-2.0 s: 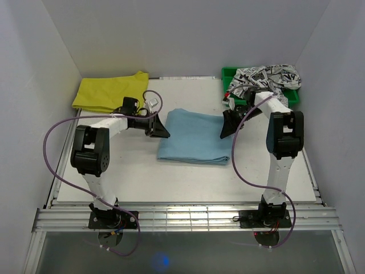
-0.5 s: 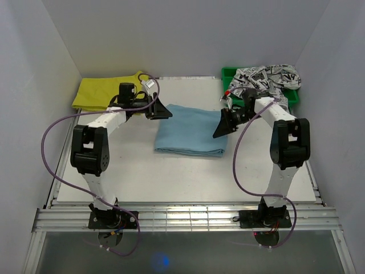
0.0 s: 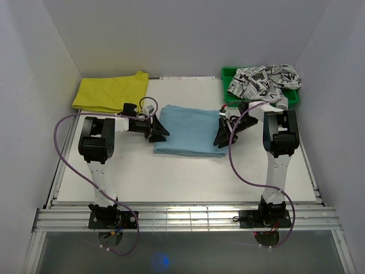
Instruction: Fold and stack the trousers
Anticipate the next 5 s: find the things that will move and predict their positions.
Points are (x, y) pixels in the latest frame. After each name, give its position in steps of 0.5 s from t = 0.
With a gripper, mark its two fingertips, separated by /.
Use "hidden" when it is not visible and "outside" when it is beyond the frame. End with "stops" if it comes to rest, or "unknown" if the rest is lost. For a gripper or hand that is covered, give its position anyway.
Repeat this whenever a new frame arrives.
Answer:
folded light blue trousers: (191, 131) (191, 131) (191, 131) (191, 131) (190, 131) (191, 133) (191, 134) (192, 134) (191, 132) (190, 130) (186, 126)
robot's left gripper: (165, 140)/(169, 134) (138, 96)/(153, 95) (115, 119)/(126, 110) (126, 136)/(134, 124) (135, 145)/(143, 133) (152, 145)/(160, 132) (161, 144)/(165, 136) (164, 140)/(165, 139) (165, 135)/(166, 133) (162, 137)/(163, 135) (161, 137)/(162, 135)
robot's right gripper: (214, 144)/(218, 147) (202, 126)/(208, 111) (174, 149)/(177, 131) (170, 152)/(172, 136) (168, 143)/(168, 142) (167, 144)/(168, 142) (167, 142)/(167, 140) (185, 130)/(195, 121) (216, 151)/(229, 157) (203, 152)/(212, 157) (211, 144)/(212, 144)

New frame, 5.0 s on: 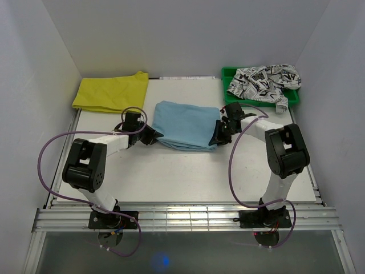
folded light blue trousers: (186, 126) (186, 121) (174, 105) (156, 79) (121, 66) (117, 93) (113, 91) (111, 91) stops
robot's left gripper: (161, 137)/(162, 135) (160, 126)/(162, 125) (156, 115)/(158, 115) (130, 82)/(132, 82) (95, 74)/(97, 73) (89, 102)/(91, 102) (77, 103)/(87, 98) (78, 71)/(95, 71) (150, 84)/(161, 93) (137, 88)/(147, 96) (131, 84)/(141, 94)
robot's right gripper: (211, 144)/(212, 145) (210, 136)/(212, 137) (201, 123)/(203, 122) (179, 91)/(181, 91) (148, 87)/(149, 86) (136, 109)/(147, 102) (154, 87)/(168, 81) (175, 77)/(189, 71) (201, 89)/(216, 86) (202, 92)/(216, 89) (203, 93)/(217, 89)

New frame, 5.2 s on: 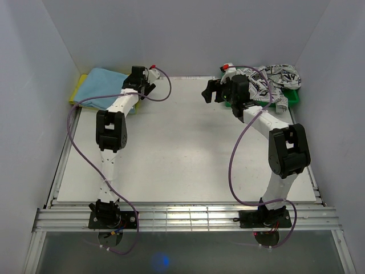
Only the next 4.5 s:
robot's left gripper: (130, 82)/(140, 93) (127, 85)/(137, 97) (128, 89)/(131, 93) (128, 88)/(130, 89) (126, 86)/(128, 86) (127, 86)/(142, 85) (130, 82)/(142, 78) (127, 92)/(129, 90) (139, 99)/(143, 93) (121, 83)/(135, 79)
robot's right gripper: (203, 93)/(217, 89) (203, 93)/(218, 90) (204, 94)/(218, 91) (205, 96)/(219, 93) (205, 96)/(219, 93) (204, 96)/(219, 93) (202, 95)/(216, 91) (203, 100)/(217, 96) (206, 102)/(221, 97) (221, 98)/(237, 93)

